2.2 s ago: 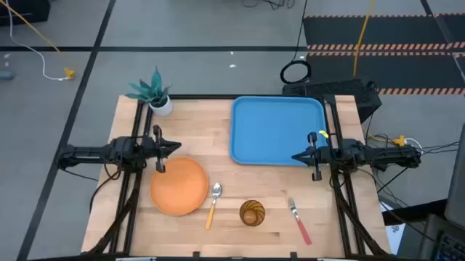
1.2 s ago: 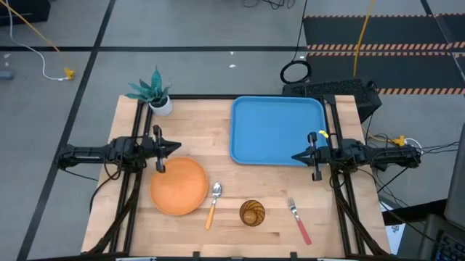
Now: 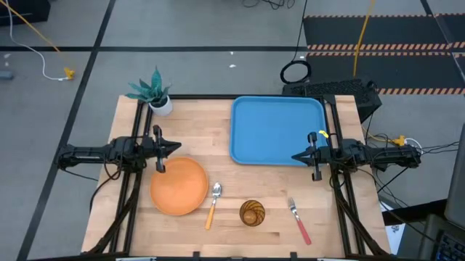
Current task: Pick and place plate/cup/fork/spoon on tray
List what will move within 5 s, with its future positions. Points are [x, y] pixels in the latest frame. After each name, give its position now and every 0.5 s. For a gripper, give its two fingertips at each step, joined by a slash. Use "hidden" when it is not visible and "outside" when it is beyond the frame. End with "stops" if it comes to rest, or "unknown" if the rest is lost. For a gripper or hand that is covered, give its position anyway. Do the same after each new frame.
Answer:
robot's left gripper: [181, 144]/[181, 145] [181, 144]/[181, 145] [181, 144]/[181, 145] [178, 140]/[178, 142] [166, 142]/[166, 143] [184, 162]/[183, 164] [218, 195]/[217, 197] [245, 220]/[244, 221] [249, 223]/[244, 228] [245, 224]/[240, 229] [247, 217]/[242, 221]

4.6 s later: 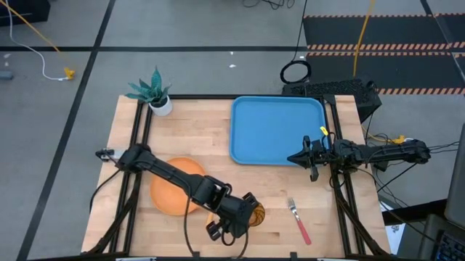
amber glass cup: [252, 213] [251, 213] [250, 207] [250, 184] [250, 145] [249, 116] [248, 103] [247, 97] stops
robot's left gripper: [247, 224]/[241, 228] [246, 216]/[241, 220] [242, 215]/[241, 216] [243, 195]/[243, 195] [244, 150]/[244, 150] [246, 124]/[245, 124] [247, 107]/[247, 107] [244, 103]/[244, 104] [242, 103]/[242, 104] [245, 98]/[245, 102] [244, 96]/[244, 100]
robot's right gripper: [287, 159]/[287, 159] [287, 160]/[287, 160] [287, 160]/[287, 160] [288, 151]/[288, 151] [283, 148]/[283, 148] [275, 141]/[275, 141] stops

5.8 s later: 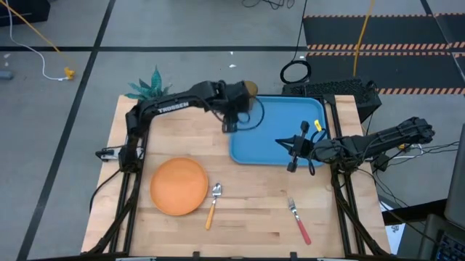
orange plate: [179, 186] [179, 186] [179, 186] [179, 186] [179, 185] [182, 184] [185, 183] [188, 182] [194, 177] [210, 158] [221, 146]
robot's left gripper: [236, 109]/[236, 117] [217, 152]/[218, 161] [202, 176]/[202, 185] [202, 192]/[205, 200] [196, 197]/[200, 204] [197, 199]/[200, 206] [198, 199]/[201, 207] [199, 202]/[201, 210] [199, 204]/[199, 205] [205, 186]/[205, 187] [212, 172]/[212, 173]
robot's right gripper: [277, 140]/[277, 140] [276, 142]/[276, 142] [270, 147]/[270, 147] [259, 144]/[259, 144] [258, 142]/[258, 142] [258, 142]/[258, 142] [258, 141]/[258, 141] [258, 141]/[258, 141] [257, 145]/[257, 145] [244, 158]/[244, 158] [245, 174]/[245, 166]

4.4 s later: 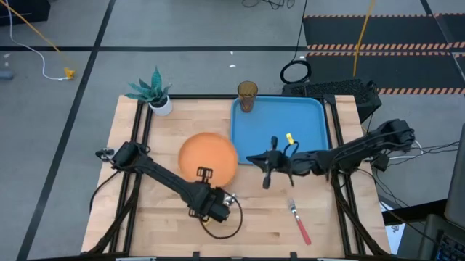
orange plate: [208, 160] [219, 148] [228, 142] [235, 138] [243, 137] [265, 134] [270, 125] stops
robot's left gripper: [202, 187]/[202, 188] [210, 176]/[210, 176] [217, 166]/[217, 166] [223, 162]/[222, 163] [230, 153]/[228, 161] [224, 145]/[223, 155] [216, 139]/[217, 146] [215, 137]/[215, 145] [215, 139]/[216, 146] [219, 145]/[219, 152] [219, 165]/[219, 173]
robot's right gripper: [246, 156]/[246, 156] [244, 173]/[244, 166] [245, 167]/[245, 160] [246, 162]/[246, 161] [247, 160]/[247, 160] [263, 157]/[263, 157] [264, 148]/[264, 148] [263, 147]/[263, 147] [262, 147]/[262, 147] [259, 149]/[262, 144] [262, 182]/[266, 176]

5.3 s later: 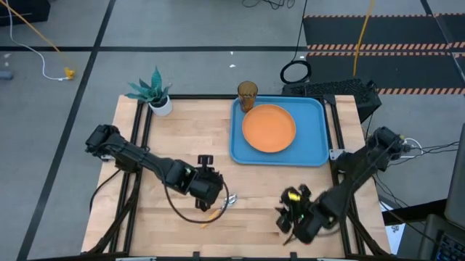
fork with pink handle: hidden [299, 221] [299, 221] [299, 221] [298, 221] [302, 210] [304, 178] [304, 156] [303, 138] [301, 131] [299, 131]
robot's left gripper: [218, 176]/[217, 184] [217, 180]/[217, 188] [218, 180]/[218, 188] [222, 180]/[221, 188] [222, 180]/[221, 188] [223, 177]/[222, 185] [224, 172]/[223, 180] [225, 168]/[224, 176] [231, 162]/[231, 170] [232, 158]/[232, 166] [233, 157]/[233, 165]
robot's right gripper: [275, 207]/[279, 202] [295, 231]/[301, 227] [294, 222]/[300, 218] [293, 221]/[299, 217] [296, 218]/[297, 217] [301, 205]/[302, 205] [302, 172]/[303, 172] [306, 148]/[307, 148] [301, 131]/[302, 131] [297, 126]/[298, 126] [295, 126]/[296, 126]

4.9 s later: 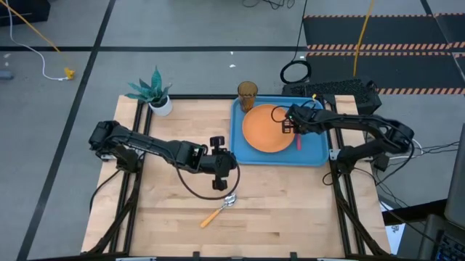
spoon with orange handle: [219, 210] [219, 210] [219, 210] [219, 210] [219, 210] [219, 210] [221, 211] [226, 213] [228, 215] stops
robot's left gripper: [233, 157]/[234, 165] [233, 157]/[234, 165] [234, 157]/[234, 165] [233, 169]/[232, 178] [219, 206]/[215, 213] [215, 214]/[211, 220] [215, 210]/[210, 215] [231, 217]/[227, 222] [231, 214]/[228, 220] [230, 207]/[227, 214] [230, 227]/[225, 231]
robot's right gripper: [295, 126]/[296, 126] [295, 125]/[298, 125] [296, 124]/[299, 124] [281, 135]/[284, 134] [267, 165]/[268, 163] [265, 170]/[266, 168] [270, 175]/[270, 173] [271, 178]/[271, 176] [254, 191]/[255, 188] [237, 207]/[239, 204] [239, 211]/[241, 208]

